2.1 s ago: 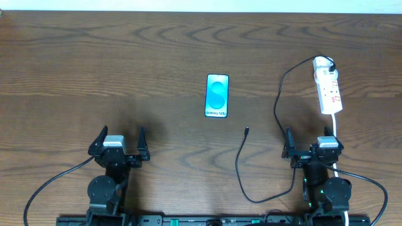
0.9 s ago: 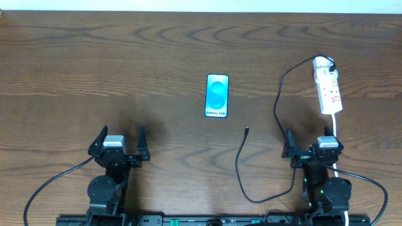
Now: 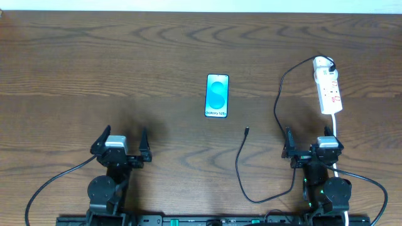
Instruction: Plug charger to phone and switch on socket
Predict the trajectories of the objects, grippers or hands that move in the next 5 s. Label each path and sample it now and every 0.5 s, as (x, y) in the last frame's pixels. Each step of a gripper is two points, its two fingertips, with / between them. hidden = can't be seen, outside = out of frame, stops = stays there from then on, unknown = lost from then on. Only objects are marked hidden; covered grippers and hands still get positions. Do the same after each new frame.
robot's left gripper: (111, 127)/(145, 129) (111, 123)/(145, 126) (110, 111)/(145, 114) (133, 101)/(164, 110) (130, 109)/(163, 107) (149, 108)/(179, 104) (157, 107)/(186, 103) (152, 105)/(184, 101) (157, 103)/(189, 101) (157, 101)/(189, 100) (156, 105)/(189, 106)

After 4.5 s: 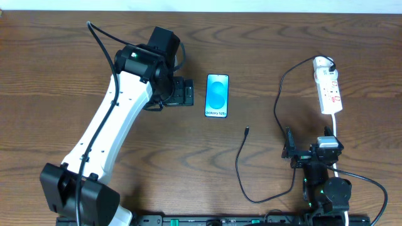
robot's left gripper: (157, 101)/(189, 100) (156, 105)/(189, 106) (187, 94)/(217, 93) (200, 99)/(227, 99) (203, 83)/(231, 83) (206, 84)/(233, 85) (207, 83)/(234, 86) (205, 90)/(231, 92) (206, 95)/(232, 98) stops

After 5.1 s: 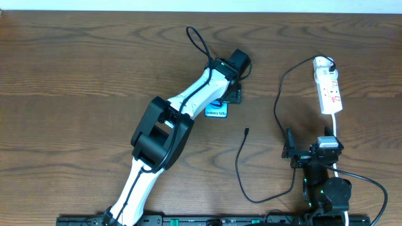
robot's left gripper: (206, 96)/(231, 99) (208, 96)/(229, 98) (208, 96)/(229, 98) (207, 97)/(229, 99) (202, 99)/(225, 101) (208, 86)/(235, 90) (205, 81)/(233, 85) (205, 81)/(232, 85) (202, 89)/(228, 94) (205, 89)/(231, 93) (205, 91)/(231, 95)

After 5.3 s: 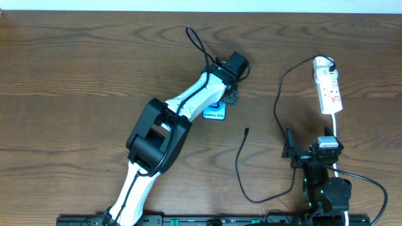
blue-screen smartphone: (215, 98) (213, 108) (212, 113) (213, 112) (213, 112) (214, 112) (214, 112) (214, 112) (215, 112) (213, 113) (212, 114)
robot's left gripper: (206, 94)/(226, 97) (203, 106)/(223, 109) (202, 111)/(223, 112) (202, 110)/(229, 111) (202, 112)/(229, 113) (202, 112)/(229, 112) (201, 112)/(228, 112) (202, 112)/(227, 112) (203, 112)/(225, 112) (202, 112)/(224, 113) (200, 114)/(222, 115)

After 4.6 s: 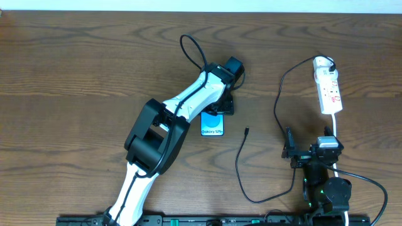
blue-screen smartphone: (212, 113) (211, 115) (212, 116) (212, 116) (208, 112) (208, 110) (208, 110) (208, 110) (209, 107) (219, 101) (219, 85)
robot's left gripper: (201, 113)/(223, 113) (200, 115)/(222, 115) (201, 116)/(223, 116) (201, 115)/(223, 114) (198, 111)/(219, 110) (195, 111)/(221, 110) (198, 111)/(218, 110) (197, 112)/(217, 111) (197, 103)/(219, 102) (216, 104)/(235, 96) (213, 91)/(223, 70)

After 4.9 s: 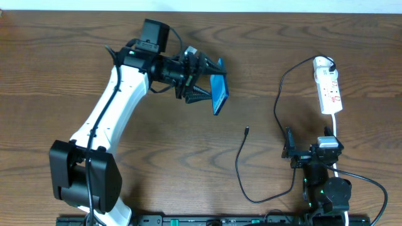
blue-screen smartphone: (219, 86) (219, 81) (220, 75) (220, 71) (220, 71) (220, 72) (220, 72) (220, 71) (220, 70) stops
robot's left gripper: (214, 93)/(225, 73) (218, 78)/(224, 53) (219, 79)/(224, 53) (219, 79)/(224, 53) (219, 79)/(224, 53) (219, 80)/(224, 53) (219, 80)/(224, 53) (219, 79)/(224, 53) (218, 77)/(223, 51) stops
robot's right gripper: (289, 129)/(324, 127) (289, 129)/(324, 127) (289, 129)/(324, 127) (289, 129)/(324, 127) (289, 129)/(324, 127) (286, 129)/(320, 125) (273, 137)/(297, 123) (267, 119)/(293, 109) (255, 126)/(273, 120) (278, 113)/(303, 124) (263, 119)/(294, 126)

